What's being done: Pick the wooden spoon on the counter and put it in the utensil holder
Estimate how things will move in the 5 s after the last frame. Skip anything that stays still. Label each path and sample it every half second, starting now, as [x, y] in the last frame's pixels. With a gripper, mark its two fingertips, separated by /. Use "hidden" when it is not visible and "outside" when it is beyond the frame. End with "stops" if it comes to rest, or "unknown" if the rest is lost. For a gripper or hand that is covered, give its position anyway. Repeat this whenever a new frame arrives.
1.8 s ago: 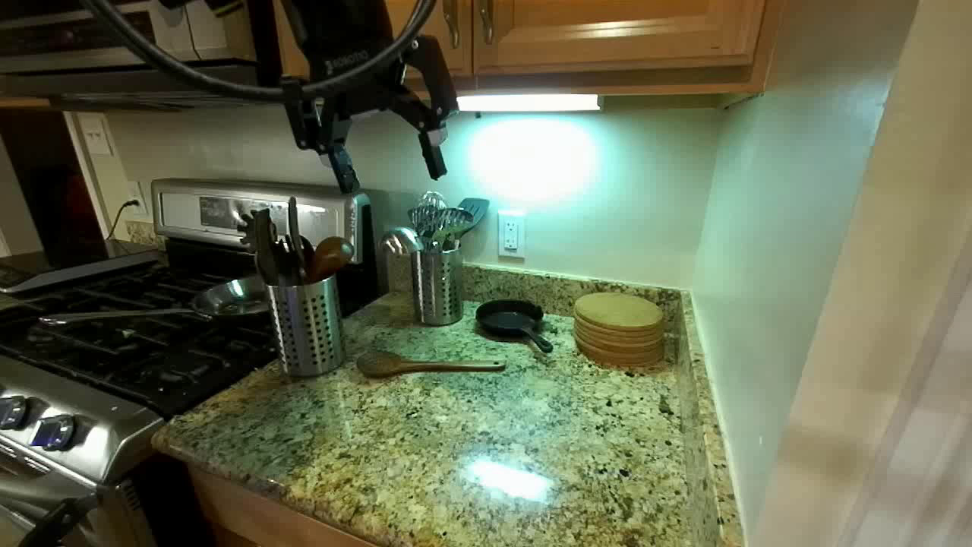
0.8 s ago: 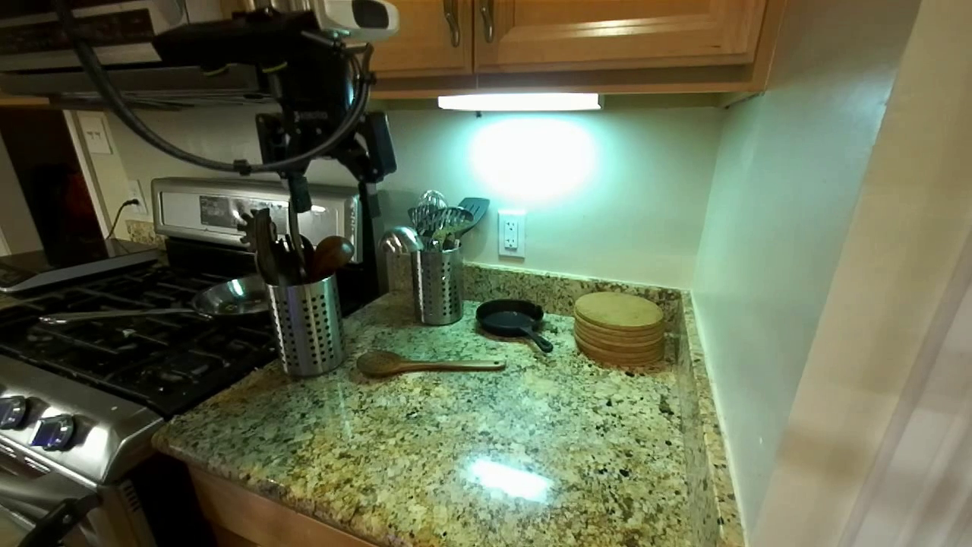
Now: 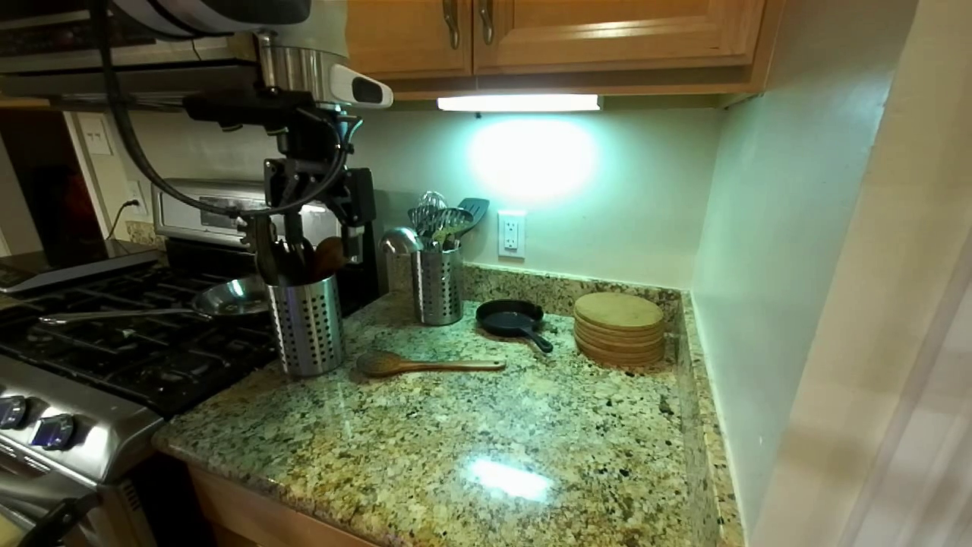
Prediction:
gripper: [352, 254]/[300, 244] [328, 269]/[293, 252] [314, 286]/[305, 264] [314, 308]/[317, 282] [315, 307]/[317, 281] [319, 331]/[330, 303] [322, 359]/[342, 329] [329, 370]/[353, 339] [330, 373]/[354, 342] [348, 377]/[369, 345] [354, 372]/[374, 338]

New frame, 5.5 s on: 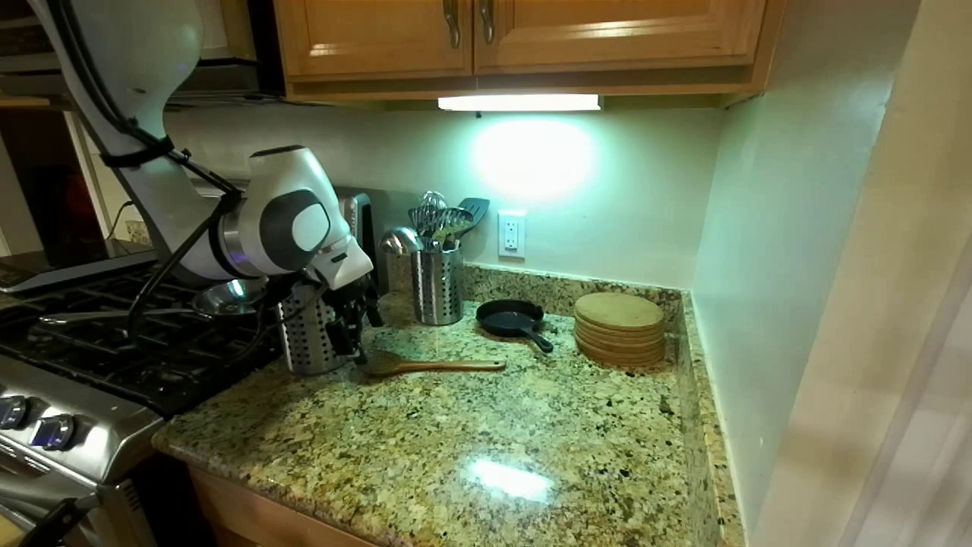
gripper: [362, 361]/[376, 327] [376, 356]/[388, 322] [347, 368]/[364, 333] [374, 375]/[391, 336] [363, 374]/[379, 335] [362, 396]/[374, 356] [394, 395]/[401, 356] [390, 376]/[390, 342] [387, 368]/[377, 341] [394, 362]/[376, 341] [398, 360]/[378, 343]

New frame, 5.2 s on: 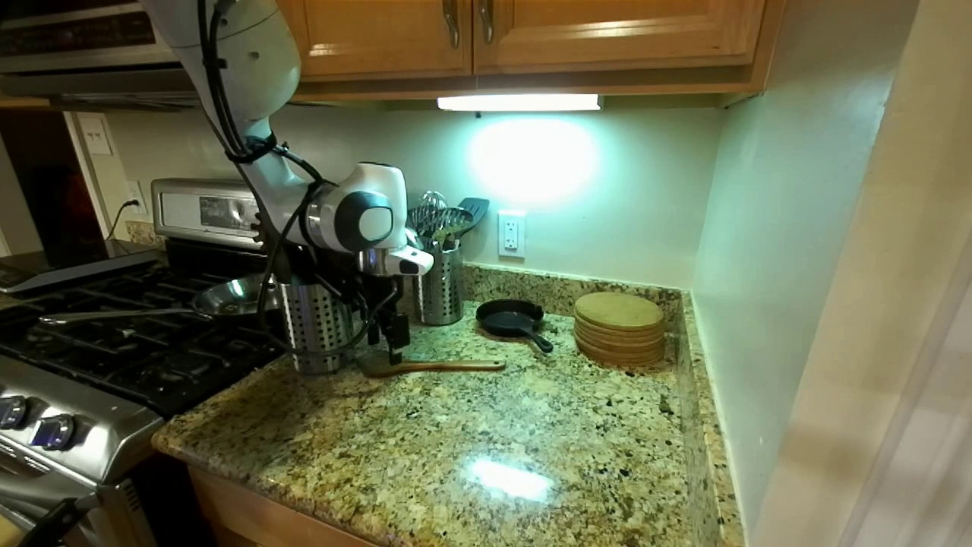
gripper: [395, 364]/[375, 346] [395, 374]/[374, 356] [392, 363]/[369, 346] [389, 354]/[365, 338] [393, 366]/[369, 349] [392, 370]/[369, 353] [399, 383]/[374, 367] [418, 392]/[391, 378] [431, 402]/[404, 391] [414, 378]/[389, 370] [386, 379]/[373, 361]

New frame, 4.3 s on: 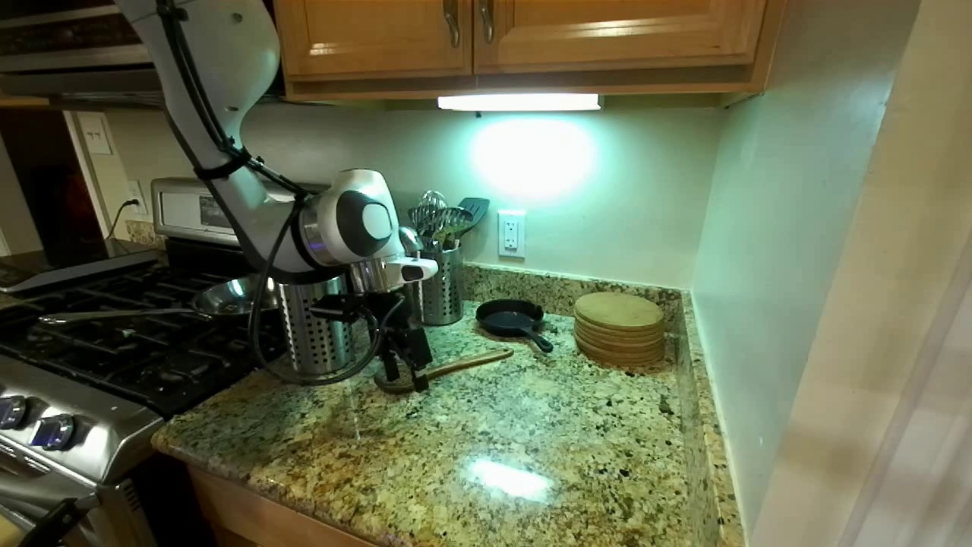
wooden slotted spoon: [436, 371] [436, 371] [436, 371] [436, 371] [436, 371] [436, 371] [437, 370] [445, 367] [449, 364] [449, 357] [438, 344]
gripper: [421, 389]/[395, 380] [398, 372]/[378, 359] [377, 383]/[375, 358] [378, 385]/[388, 353] [379, 387]/[391, 354] [379, 403]/[399, 370] [381, 404]/[399, 379] [396, 391]/[403, 380] [404, 379]/[408, 373] [396, 368]/[398, 364] [386, 355]/[387, 351]

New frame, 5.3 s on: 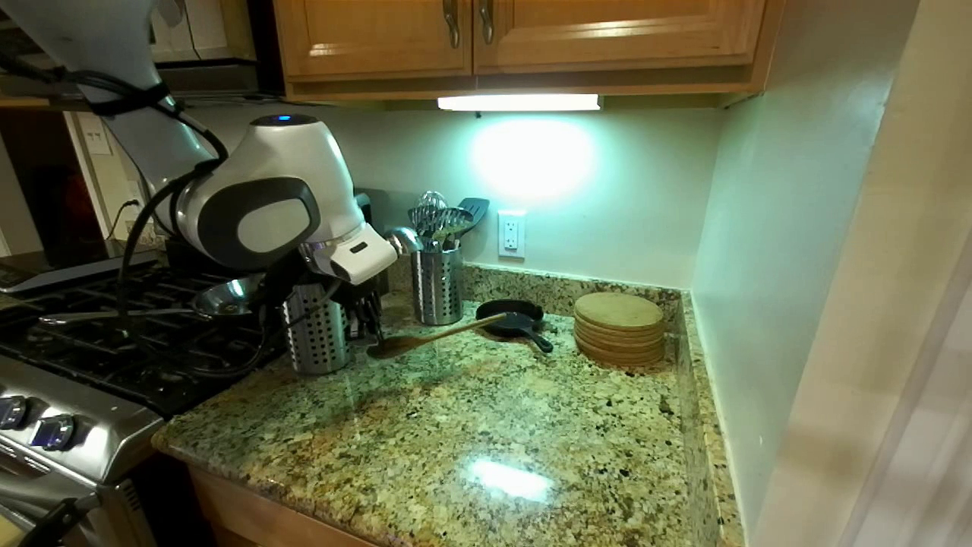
wooden slotted spoon: [430, 336] [422, 334] [422, 334] [403, 320] [383, 305] [358, 277] [347, 238] [352, 212] [362, 195] [372, 179] [374, 159]
gripper: [379, 351]/[379, 347] [373, 347]/[373, 344] [373, 347]/[373, 344] [369, 344]/[369, 340] [342, 320]/[342, 317] [311, 276]/[311, 275] [293, 226]/[293, 226] [320, 195]/[318, 197] [345, 154]/[342, 158] stops

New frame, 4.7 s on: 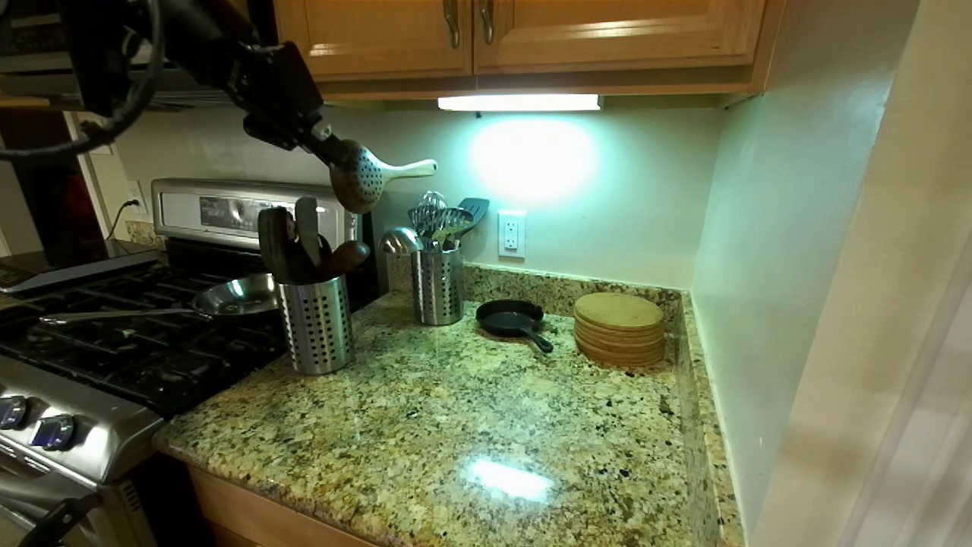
wooden slotted spoon: [375, 173] [373, 152] [365, 125] [354, 106] [352, 119] [338, 130] [328, 149] [318, 168] [309, 189] [303, 208] [300, 225]
gripper: [345, 156]/[342, 159] [342, 128]/[339, 134] [337, 74]/[334, 81] [326, 54]/[324, 62] [325, 61]/[324, 68] [316, 67]/[315, 74] [304, 76]/[303, 82] [297, 99]/[296, 105] [293, 122]/[292, 127] [288, 143]/[287, 148] [289, 162]/[288, 166]

